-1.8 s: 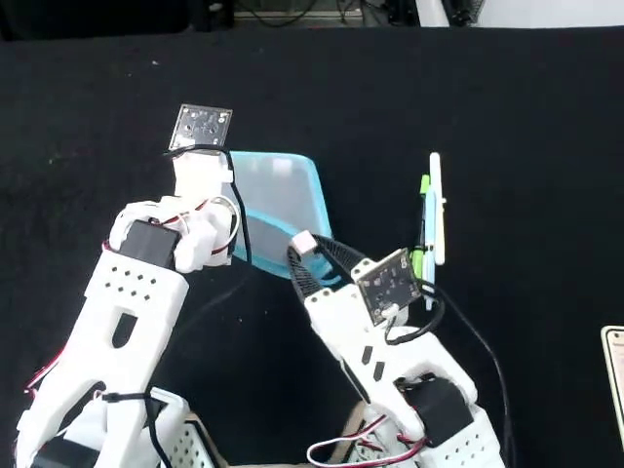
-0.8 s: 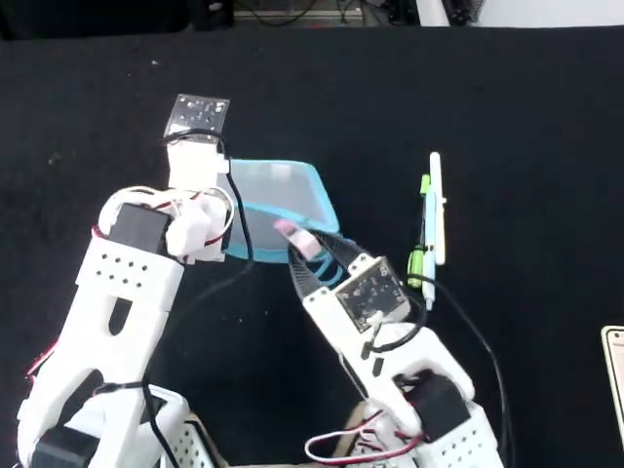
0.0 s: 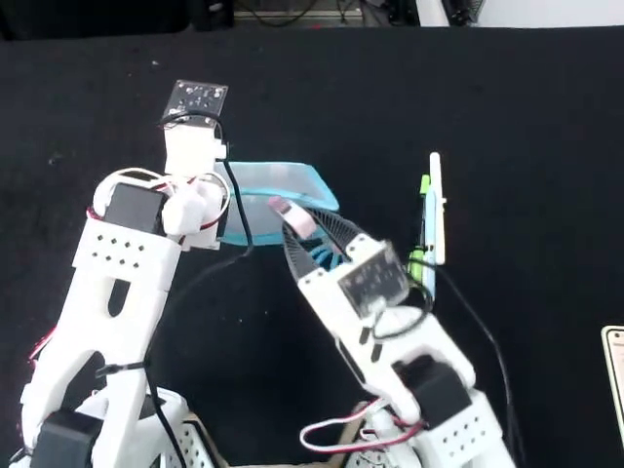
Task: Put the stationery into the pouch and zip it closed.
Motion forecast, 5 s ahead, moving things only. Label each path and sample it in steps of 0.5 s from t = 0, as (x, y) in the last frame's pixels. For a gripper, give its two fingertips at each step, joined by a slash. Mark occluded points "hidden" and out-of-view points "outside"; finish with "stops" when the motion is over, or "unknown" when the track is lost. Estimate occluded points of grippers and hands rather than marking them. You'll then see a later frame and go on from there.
pink eraser: (292, 216) (276, 200) (235, 205) stops
light blue pen: (429, 248) (429, 248) (429, 248) (429, 248) (429, 248) (436, 250) (451, 262) (468, 276) (486, 291) hidden hidden
white pen: (438, 209) (438, 209) (438, 209) (438, 209) (438, 209) hidden hidden hidden (520, 251) (522, 253) (524, 254)
green and black marker: (420, 232) (420, 232) (420, 232) (420, 232) (420, 232) (428, 234) hidden hidden hidden hidden (564, 290)
right gripper: (285, 223)/(305, 208) (266, 221)/(314, 185) (329, 220)/(383, 181) (377, 218)/(427, 198) (425, 215)/(470, 214) (433, 221)/(468, 222) (455, 231)/(487, 233) (481, 242)/(511, 245) (507, 254)/(534, 257) (494, 242)/(523, 248) (483, 234)/(513, 241)

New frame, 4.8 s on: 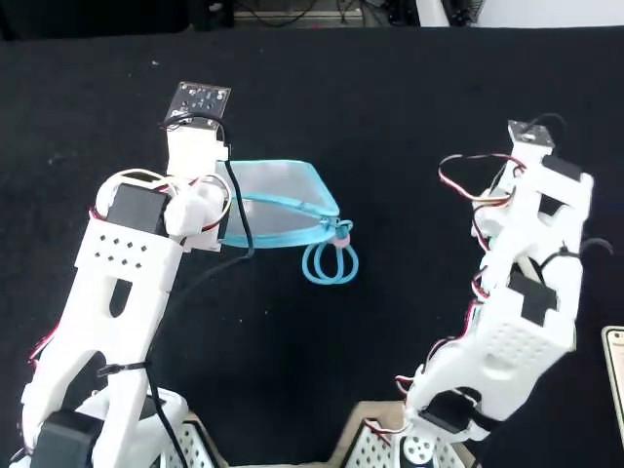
light blue pen: hidden (485, 277) (492, 266) (467, 247) (408, 224) (328, 190) (307, 186) (291, 197) (251, 209) (230, 201) (230, 201)
right gripper: (486, 235)/(517, 242) (490, 234)/(509, 238) (502, 221)/(513, 224) (478, 198)/(490, 199) (420, 171)/(436, 169) (331, 143)/(353, 137) (311, 144)/(331, 138) (305, 175)/(324, 167) (281, 220)/(294, 210) (284, 220)/(331, 188) (441, 207)/(495, 193)

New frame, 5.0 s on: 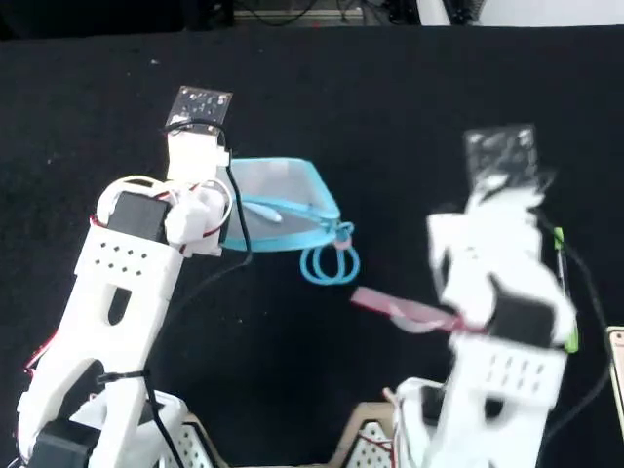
white pen: hidden (524, 254) (524, 254) (524, 254) hidden (489, 256) hidden hidden hidden hidden (495, 266)
right gripper: (441, 207)/(495, 193) (479, 207)/(526, 208) (501, 207)/(544, 214) (499, 211)/(538, 219) (494, 217)/(527, 227) (498, 227)/(527, 237) (505, 236)/(533, 246) (504, 235)/(529, 244) (506, 231)/(526, 239) (507, 231)/(524, 239) (504, 234)/(517, 239)

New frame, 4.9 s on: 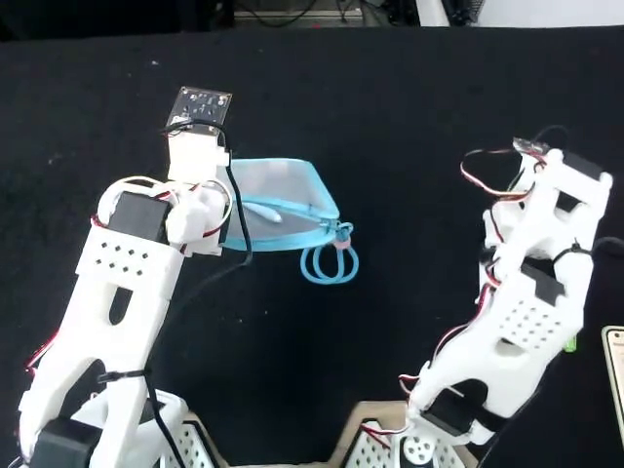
white pen: (494, 266) (495, 266) (497, 266) (478, 275) (412, 240) (326, 220) (305, 225) (296, 222) (294, 220) (307, 206) (302, 207)
right gripper: (504, 234)/(518, 240) (502, 233)/(514, 238) (505, 235)/(517, 240) (490, 229)/(502, 234) (420, 204)/(442, 201) (323, 190)/(347, 180) (299, 196)/(321, 183) (292, 201)/(315, 187) (291, 202)/(316, 187) (306, 186)/(329, 174) (306, 194)/(328, 182)

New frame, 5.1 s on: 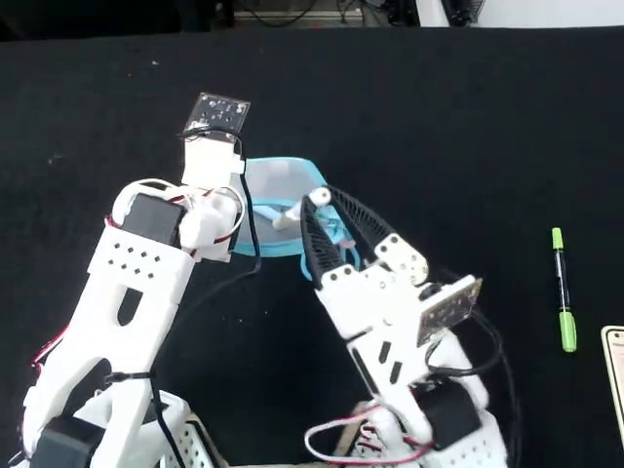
white pen: (300, 209) (255, 205) (237, 204) stops
right gripper: (305, 197)/(327, 185) (297, 230)/(330, 201) (326, 231)/(367, 202) (381, 212)/(426, 192) (436, 193)/(484, 182) (491, 205)/(538, 204) (535, 239)/(580, 244) (567, 264)/(607, 275) (575, 269)/(615, 282) (572, 267)/(612, 279) (562, 260)/(602, 270)

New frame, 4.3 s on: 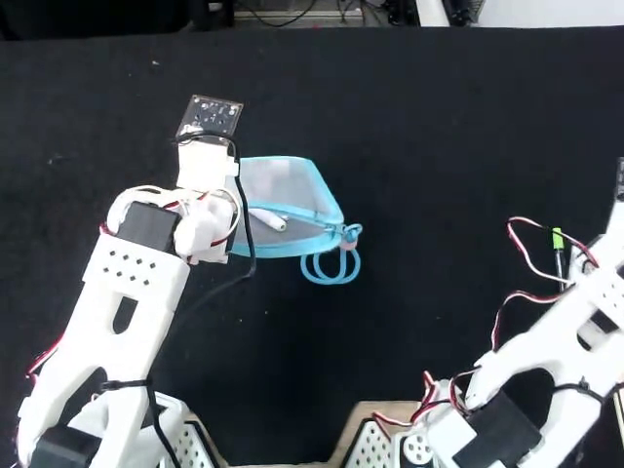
right gripper: (576, 270)/(616, 283) (566, 263)/(606, 274) (556, 255)/(595, 265) (548, 249)/(586, 257) (545, 246)/(582, 254) (535, 262)/(571, 271) (526, 271)/(561, 280) (497, 268)/(531, 276) (503, 271)/(537, 278) (500, 273)/(534, 280) (498, 276)/(531, 283)

